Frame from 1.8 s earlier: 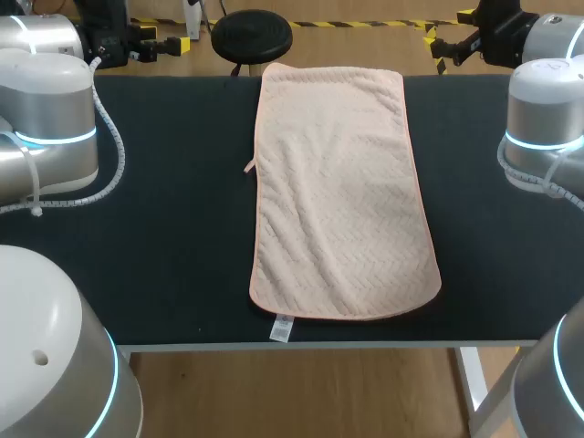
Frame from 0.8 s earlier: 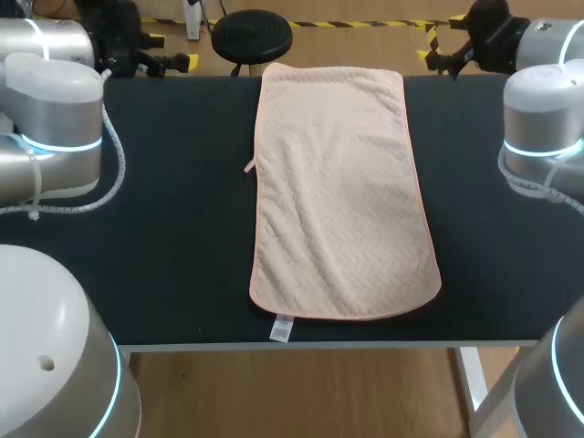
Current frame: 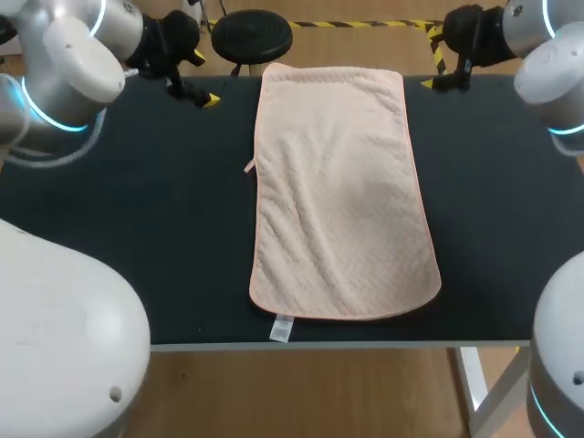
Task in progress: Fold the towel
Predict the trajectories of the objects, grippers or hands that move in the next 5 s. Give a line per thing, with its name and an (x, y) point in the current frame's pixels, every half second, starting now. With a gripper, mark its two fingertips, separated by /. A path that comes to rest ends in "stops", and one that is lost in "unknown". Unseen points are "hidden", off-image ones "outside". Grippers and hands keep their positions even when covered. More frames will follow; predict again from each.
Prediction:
robot's left gripper: (205, 64)/(218, 98) (218, 77)/(223, 110) (247, 117)/(248, 149) (258, 129)/(257, 159) (259, 136)/(258, 166) (262, 138)/(261, 167) (266, 144)/(265, 173) (266, 148)/(264, 176) (266, 153)/(265, 172) (265, 161)/(265, 162) (265, 162)/(265, 162)
robot's right gripper: (422, 85)/(430, 44) (413, 100)/(415, 63) (407, 137)/(399, 103) (406, 155)/(401, 124) (402, 169)/(398, 139) (404, 173)/(401, 144) (404, 176)/(400, 148) (404, 178)/(400, 150) (404, 175)/(401, 156) (403, 164)/(403, 164) (406, 167)/(405, 157)

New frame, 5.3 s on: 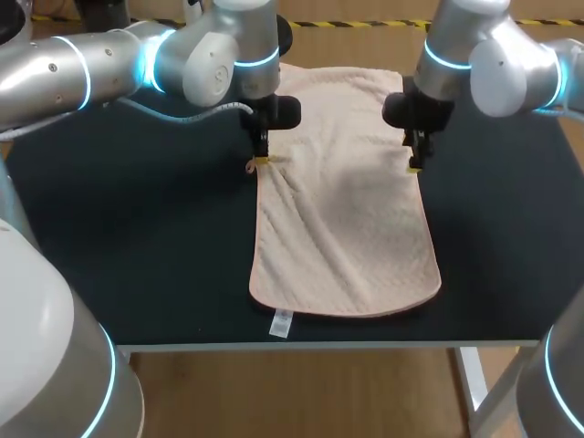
pink towel: (339, 191) (339, 191) (339, 191) (337, 184) (334, 169) (330, 153) (322, 94) (311, 52) (310, 56) (312, 79) (315, 108)
robot's left gripper: (266, 162)/(265, 163) (265, 162)/(265, 163) (265, 162)/(265, 163) (266, 162)/(265, 163) (264, 131)/(264, 131) (242, 77)/(242, 78) (228, 9)/(228, 10) outside outside (220, 39)/(220, 40) (219, 68)/(219, 69)
robot's right gripper: (409, 174)/(405, 152) (408, 179)/(404, 151) (405, 173)/(403, 160) (406, 165)/(406, 165) (404, 131)/(404, 131) (403, 69)/(403, 68) outside outside outside (403, 18)/(403, 17) (408, 48)/(408, 47)

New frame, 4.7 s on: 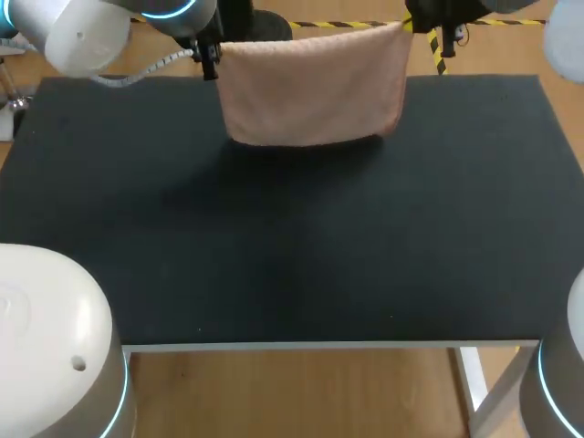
pink towel: (312, 89) (317, 120) (320, 151) (321, 170) (321, 176) stops
robot's left gripper: (219, 51)/(219, 51) (220, 86)/(220, 87) (228, 123)/(228, 124) (232, 147)/(232, 147) (241, 145)/(241, 146) (243, 142)/(243, 146) (239, 124)/(242, 148) (226, 105)/(220, 136) (200, 120)/(199, 149) (193, 126)/(192, 157) (192, 125)/(191, 156)
robot's right gripper: (403, 30)/(403, 29) (411, 65)/(411, 64) (409, 109)/(409, 108) (403, 135)/(403, 135) (399, 140)/(399, 139) (396, 138)/(396, 133) (397, 145)/(396, 116) (396, 148)/(394, 115) (398, 151)/(396, 117) (402, 155)/(399, 120) (403, 156)/(397, 121)

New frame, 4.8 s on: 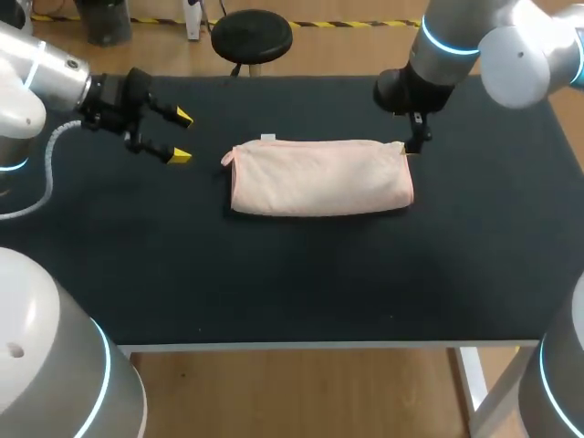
robot's right gripper: (403, 156)/(397, 121) (402, 155)/(396, 120) (377, 143)/(387, 113) (380, 143)/(400, 128) (393, 154)/(417, 158) (390, 164)/(413, 181) (384, 162)/(406, 180) (378, 162)/(399, 181) (369, 164)/(390, 183) (378, 170)/(389, 178) (363, 147)/(364, 148)

